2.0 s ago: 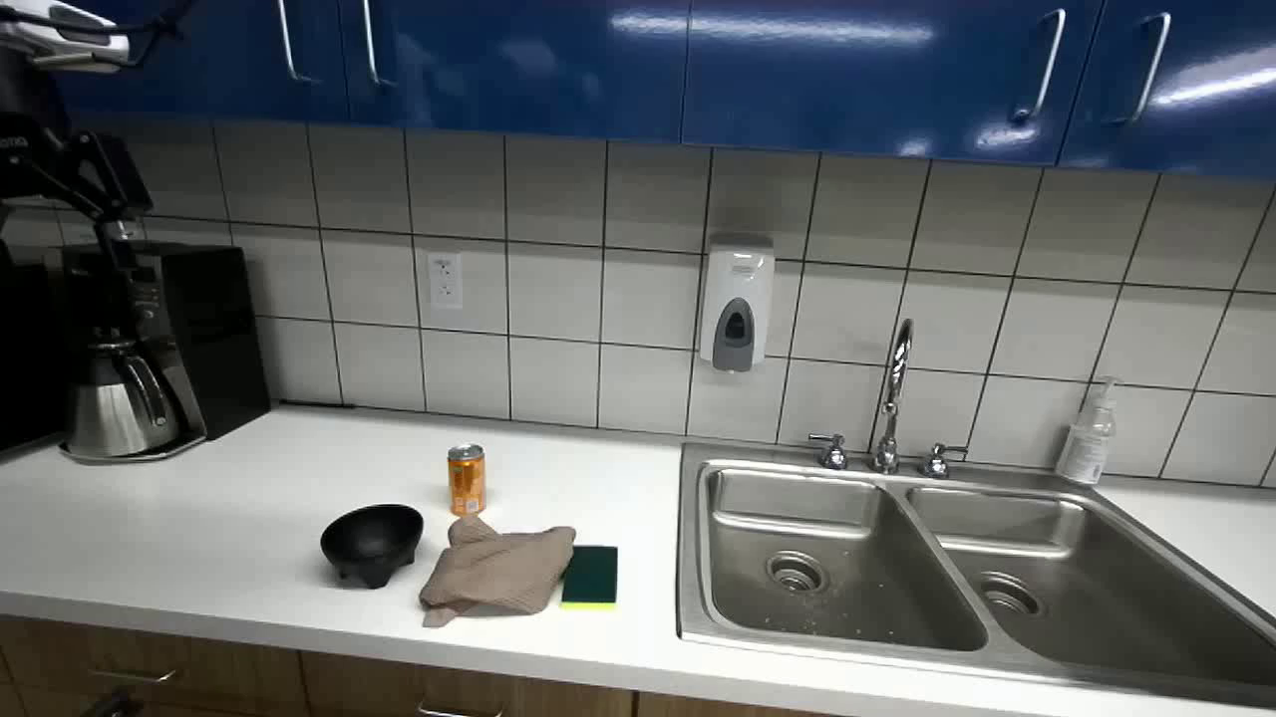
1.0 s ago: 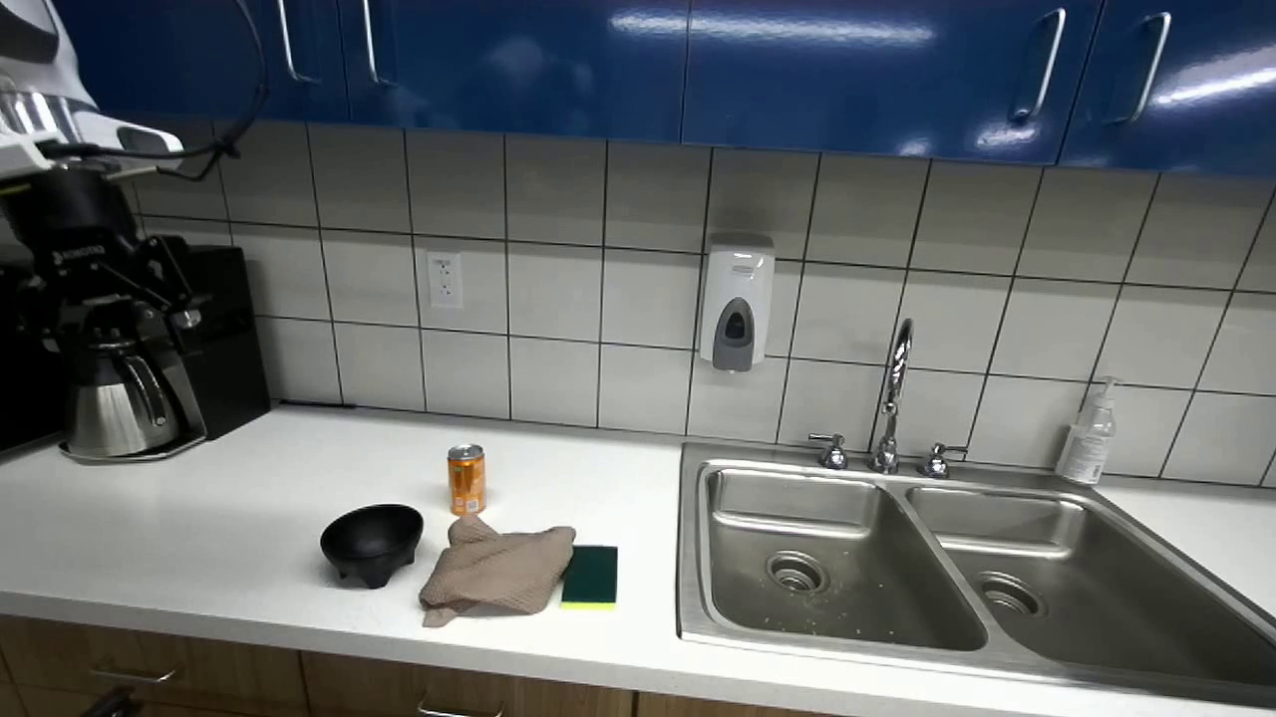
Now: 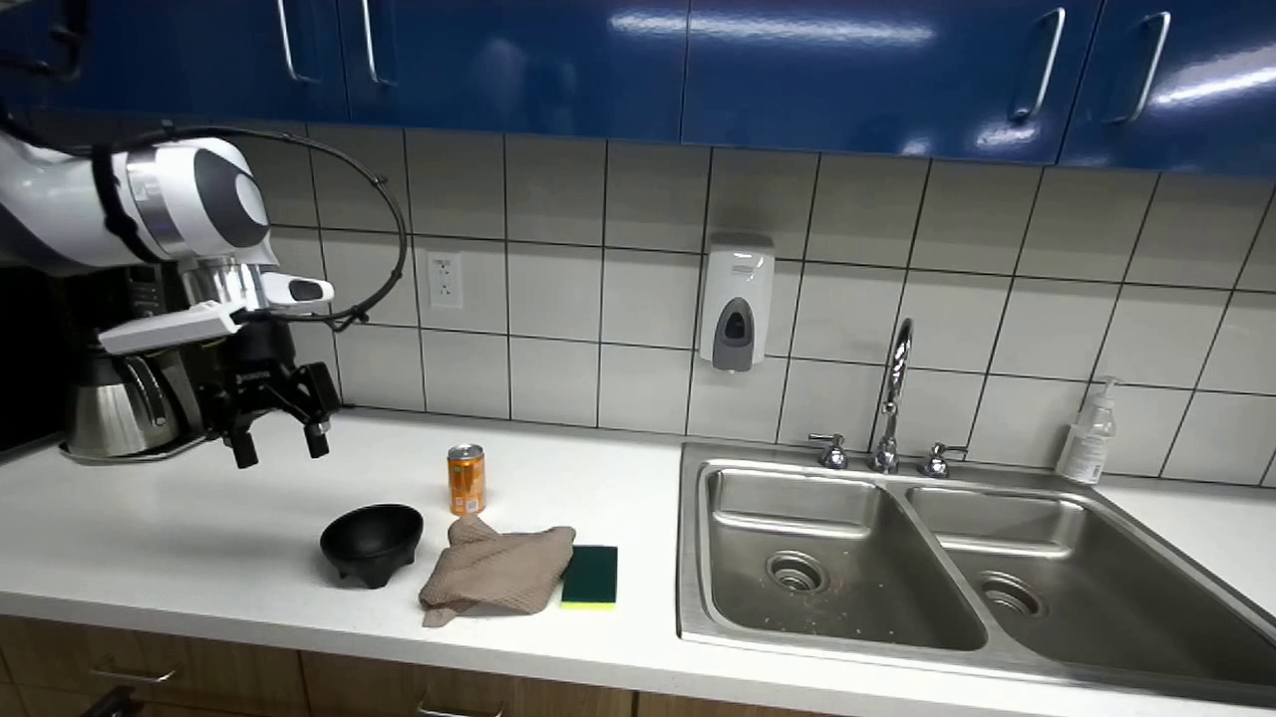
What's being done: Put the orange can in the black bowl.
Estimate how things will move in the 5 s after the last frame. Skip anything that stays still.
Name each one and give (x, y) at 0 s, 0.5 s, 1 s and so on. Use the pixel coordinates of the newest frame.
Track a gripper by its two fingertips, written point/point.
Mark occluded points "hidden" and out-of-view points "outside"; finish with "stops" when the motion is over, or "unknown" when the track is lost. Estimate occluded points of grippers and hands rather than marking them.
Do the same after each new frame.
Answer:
gripper: (321, 454)/(251, 466) (360, 467)/(300, 474) (418, 465)/(366, 469) (463, 468)/(417, 471) (484, 466)/(441, 466) (486, 464)/(445, 460) (483, 468)/(442, 463) (482, 464)/(442, 459) (482, 467)/(441, 461) (482, 468)/(442, 463) (491, 477)/(452, 472)

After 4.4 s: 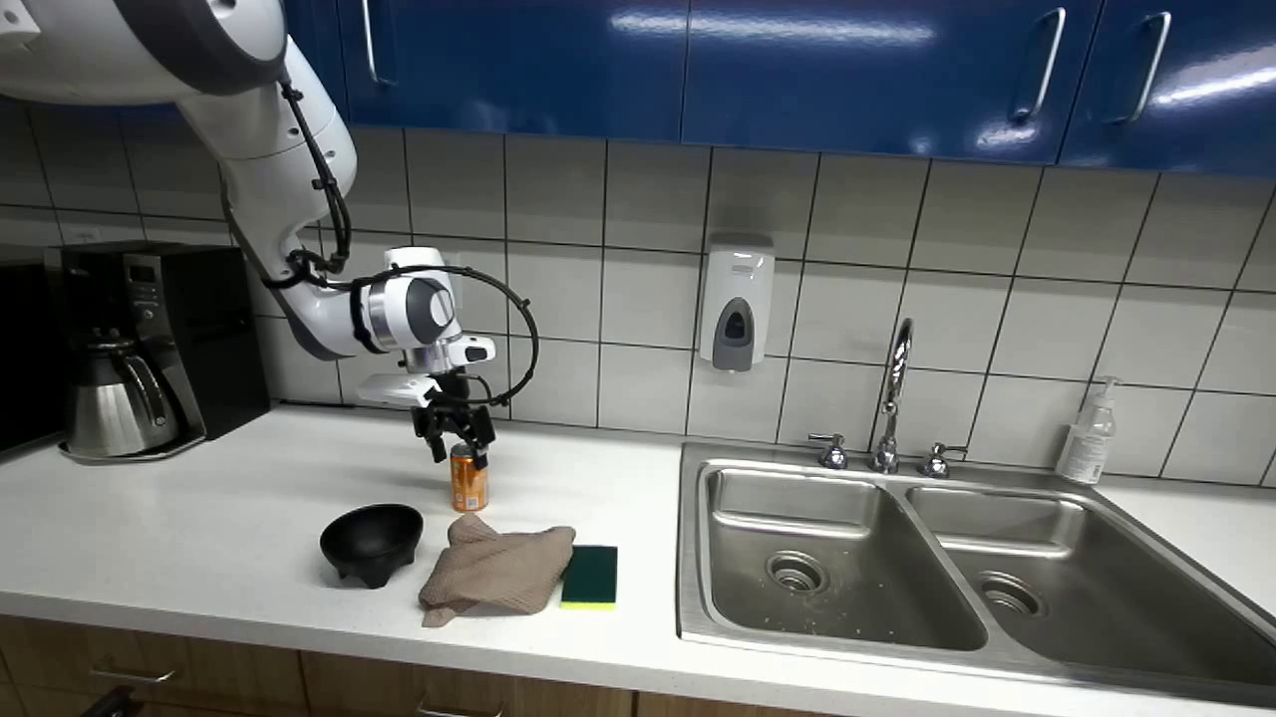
orange can: (469, 478) (468, 477) (467, 476) (458, 463) (443, 440) (399, 443) (362, 454) (355, 474) (360, 498) (367, 508) (373, 517)
gripper: (482, 467)/(441, 462) (490, 476)/(450, 471) (488, 475)/(461, 471) (477, 463)/(450, 458) (463, 441)/(434, 435) (426, 443)/(394, 437) (379, 448)/(344, 444) (378, 471)/(342, 470) (384, 494)/(348, 494) (389, 505)/(354, 504) (393, 507)/(359, 506)

